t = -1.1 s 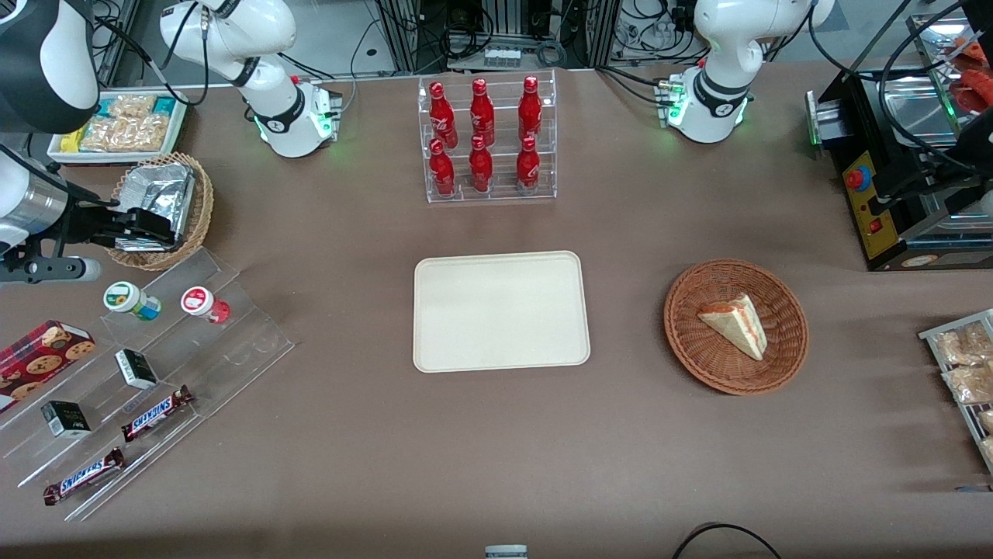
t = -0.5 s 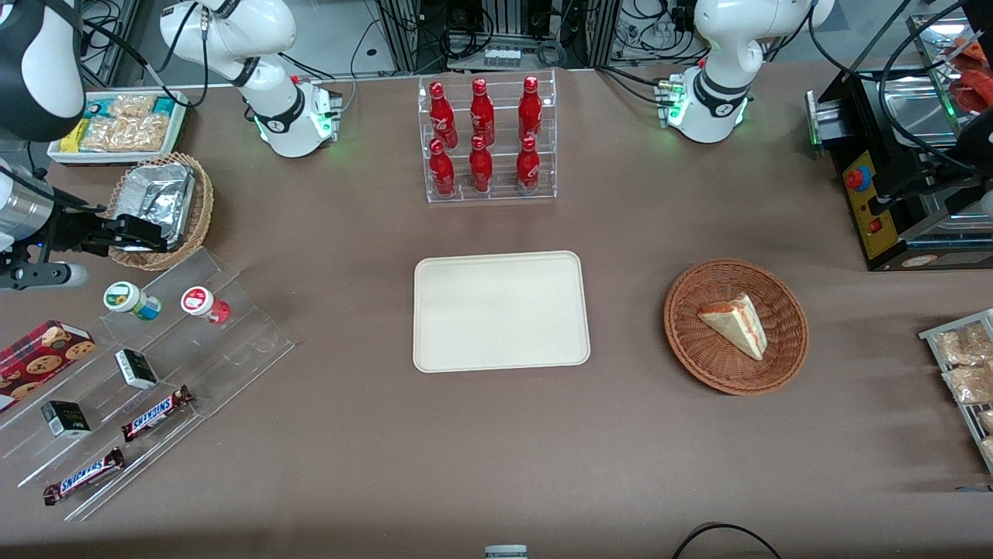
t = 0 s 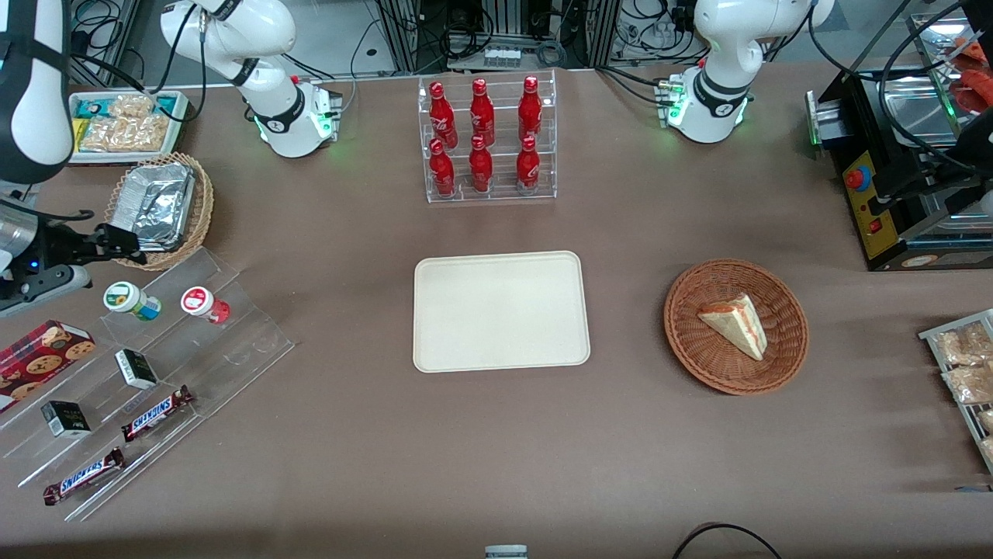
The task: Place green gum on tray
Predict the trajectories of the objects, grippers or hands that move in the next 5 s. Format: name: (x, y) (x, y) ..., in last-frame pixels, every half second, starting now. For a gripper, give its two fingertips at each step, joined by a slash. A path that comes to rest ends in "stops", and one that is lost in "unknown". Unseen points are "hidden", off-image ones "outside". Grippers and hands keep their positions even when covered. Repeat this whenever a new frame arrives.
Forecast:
green gum bottle with white lid: (132, 301) (132, 301) (132, 301) (132, 301) (132, 301) (122, 300) (152, 302) (239, 301) hidden hidden hidden
gripper: (93, 282)/(143, 261) (74, 306)/(116, 271) (88, 308)/(128, 275) (100, 312)/(141, 281) (116, 308)/(141, 289) (98, 305)/(124, 285) (125, 311)/(153, 291) (219, 306)/(247, 290) (326, 295)/(354, 286) (417, 291)/(444, 288) (469, 292)/(495, 291)

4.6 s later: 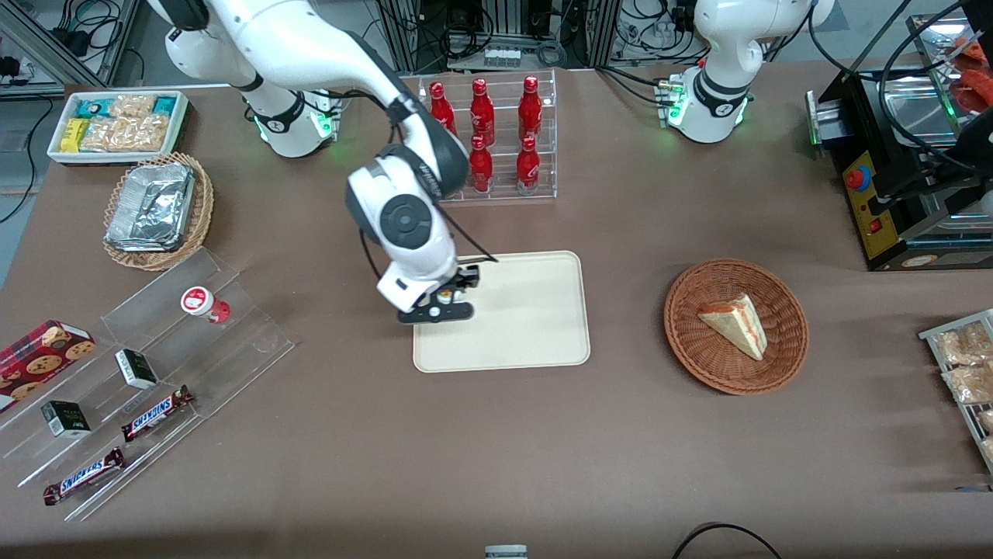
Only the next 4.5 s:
gripper: (434, 291)/(461, 289) (477, 292)/(503, 292) (483, 301)/(508, 300) (479, 303)/(519, 303) (478, 306)/(519, 304) (468, 294)/(511, 290) (409, 281)/(457, 271) (314, 288)/(365, 279) (201, 301)/(250, 302) (135, 268)/(185, 266)

